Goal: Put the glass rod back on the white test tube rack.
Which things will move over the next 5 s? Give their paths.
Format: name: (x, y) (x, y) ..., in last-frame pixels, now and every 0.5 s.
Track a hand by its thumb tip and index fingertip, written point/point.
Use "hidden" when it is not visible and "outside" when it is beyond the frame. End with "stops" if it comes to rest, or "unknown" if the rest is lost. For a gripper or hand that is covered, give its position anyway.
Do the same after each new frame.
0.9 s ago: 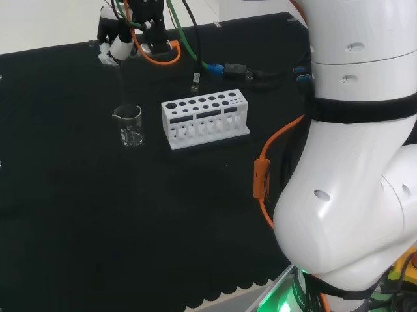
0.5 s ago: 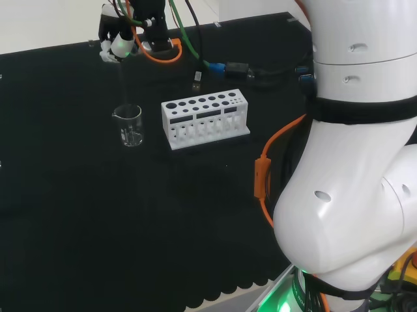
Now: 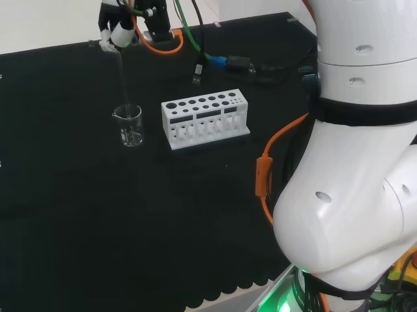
clear glass rod: (123, 72) (128, 58) (151, 50) (175, 44) (193, 43) (199, 44) (200, 45) (203, 49) (202, 53) stops
black and white robot hand: (109, 49)/(103, 44) (115, 33)/(110, 29) (140, 24)/(135, 20) (166, 18)/(160, 14) (185, 18)/(179, 13) (191, 19)/(186, 14) (192, 20)/(187, 16) (195, 26)/(190, 21) (194, 29)/(189, 25) stops

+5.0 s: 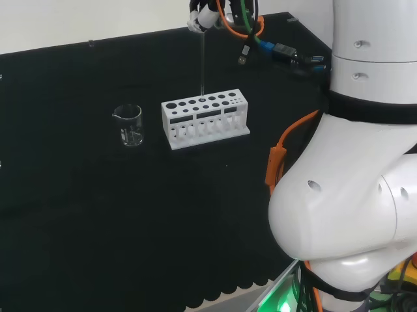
clear glass rod: (203, 54) (204, 61) (204, 67) (205, 72) (202, 76) (201, 77) (202, 77) (203, 77) (206, 77) (207, 77) (201, 77)
black and white robot hand: (195, 29)/(190, 25) (197, 37)/(192, 33) (197, 44)/(193, 40) (198, 49)/(193, 45) (195, 54)/(191, 49) (193, 57)/(189, 52) (196, 59)/(191, 51) (198, 61)/(193, 50) (202, 59)/(194, 42) (203, 53)/(194, 34) (203, 40)/(195, 21)

